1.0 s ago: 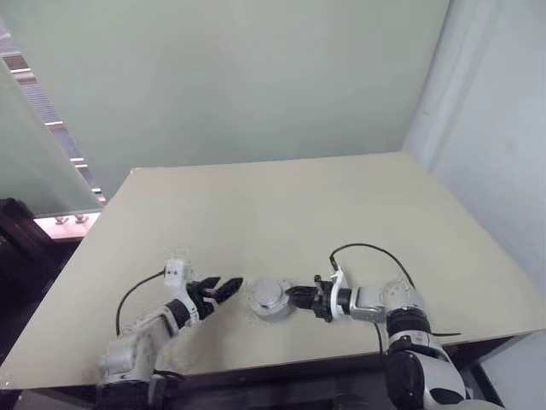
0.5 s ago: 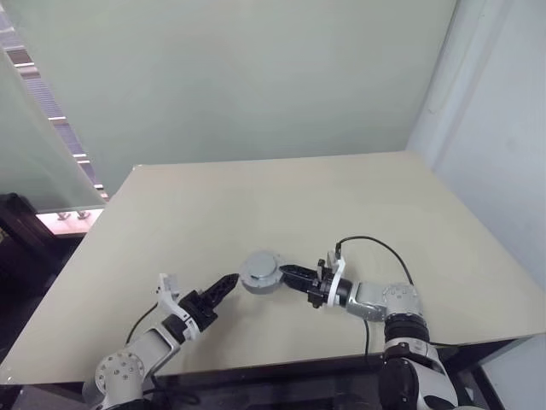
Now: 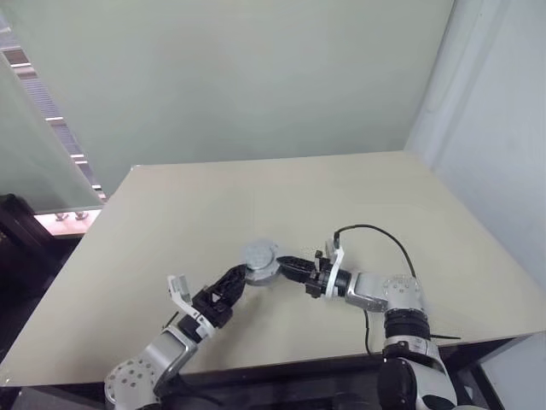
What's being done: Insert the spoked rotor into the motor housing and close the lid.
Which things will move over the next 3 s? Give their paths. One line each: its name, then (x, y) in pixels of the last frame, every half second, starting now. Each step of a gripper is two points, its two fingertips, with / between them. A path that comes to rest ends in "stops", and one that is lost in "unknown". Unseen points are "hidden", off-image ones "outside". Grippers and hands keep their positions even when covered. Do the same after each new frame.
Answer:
round gray motor housing: (260, 262) (256, 266) (253, 269) (244, 265) (218, 261) (193, 267) (171, 272)
left gripper: (245, 273)/(247, 265) (247, 272)/(250, 261) (248, 270)/(253, 257) (239, 266)/(243, 253) (216, 263)/(218, 250) (192, 266)/(193, 252) (172, 269)/(172, 254)
right gripper: (276, 259)/(278, 269) (273, 261)/(275, 271) (270, 264)/(272, 273) (269, 253)/(273, 261) (270, 255)/(276, 258) (264, 273)/(277, 258) (259, 287)/(278, 259)

